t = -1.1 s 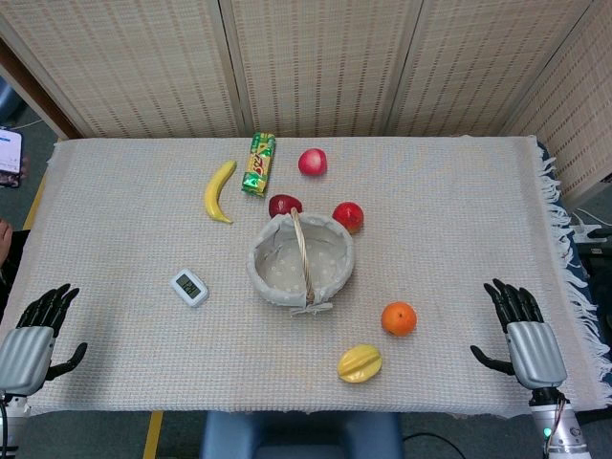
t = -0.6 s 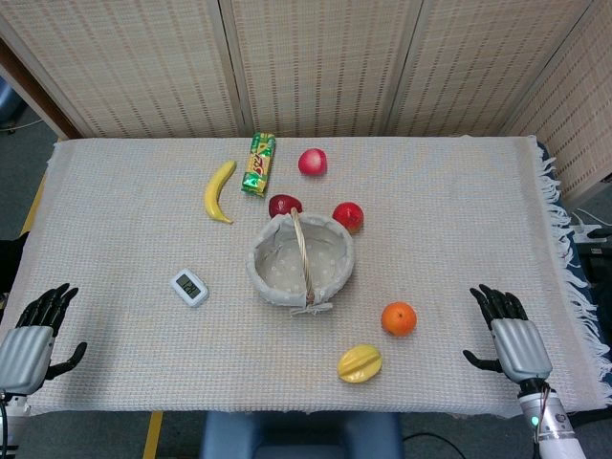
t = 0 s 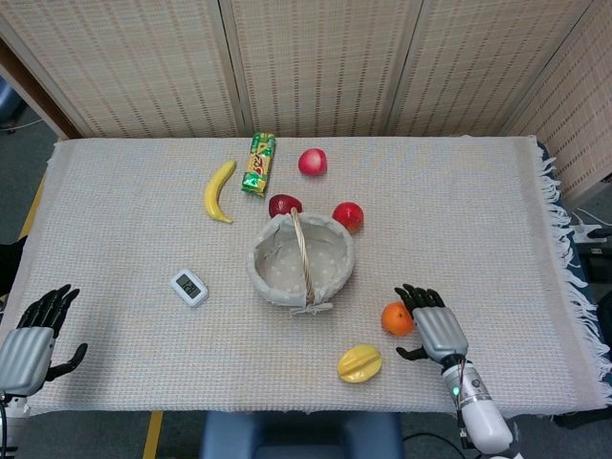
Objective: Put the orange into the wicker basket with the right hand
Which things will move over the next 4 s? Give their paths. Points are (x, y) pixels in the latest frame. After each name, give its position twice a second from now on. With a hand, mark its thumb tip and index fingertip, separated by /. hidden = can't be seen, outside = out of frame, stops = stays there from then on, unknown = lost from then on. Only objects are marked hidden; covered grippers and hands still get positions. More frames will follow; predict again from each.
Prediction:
orange: (399, 318) (399, 318) (399, 318) (399, 310) (387, 271) (349, 239) (321, 246) (315, 257) (297, 276)
right robot hand: (397, 348)/(395, 289) (392, 352)/(390, 294) (393, 344)/(392, 297) (384, 324)/(385, 294) (370, 280)/(376, 254) (330, 248)/(338, 221) (303, 256)/(308, 232) (311, 257)/(316, 238) (313, 257)/(321, 245)

